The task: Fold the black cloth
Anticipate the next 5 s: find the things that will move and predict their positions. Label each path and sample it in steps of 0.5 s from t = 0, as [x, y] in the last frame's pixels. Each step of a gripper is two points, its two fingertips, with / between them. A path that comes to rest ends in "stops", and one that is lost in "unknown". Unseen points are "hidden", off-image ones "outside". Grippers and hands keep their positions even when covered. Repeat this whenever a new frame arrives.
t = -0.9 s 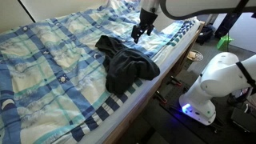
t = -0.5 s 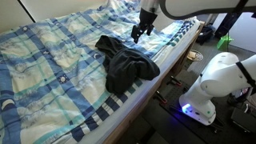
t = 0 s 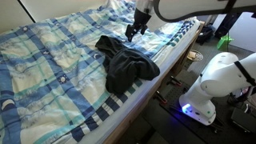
black cloth: [126, 65] [126, 65] [126, 65] [126, 65] [126, 65] [126, 65] [126, 65] [126, 65] [126, 65] [125, 62] [125, 60]
gripper: [141, 34]/[129, 40] [127, 35]/[116, 41] [122, 33]/[112, 39] [120, 34]/[110, 39] [116, 39]/[106, 41] [115, 40]/[105, 43] [116, 45]/[108, 48] [115, 47]/[111, 48] [112, 49]/[112, 49] [109, 36]/[108, 36] [112, 20]/[111, 20]

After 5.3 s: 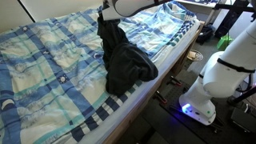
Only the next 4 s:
black cloth: [124, 59] [125, 62] [125, 65] [125, 66] [126, 67] [127, 68] [128, 72] [128, 72] [126, 70]
gripper: [110, 23]/[109, 23] [106, 40]/[105, 41] [108, 48]/[107, 49] [108, 49]/[107, 49] [109, 43]/[108, 44] [117, 54]/[116, 54] [125, 65]/[123, 66] [127, 66]/[123, 67] [127, 56]/[115, 61]

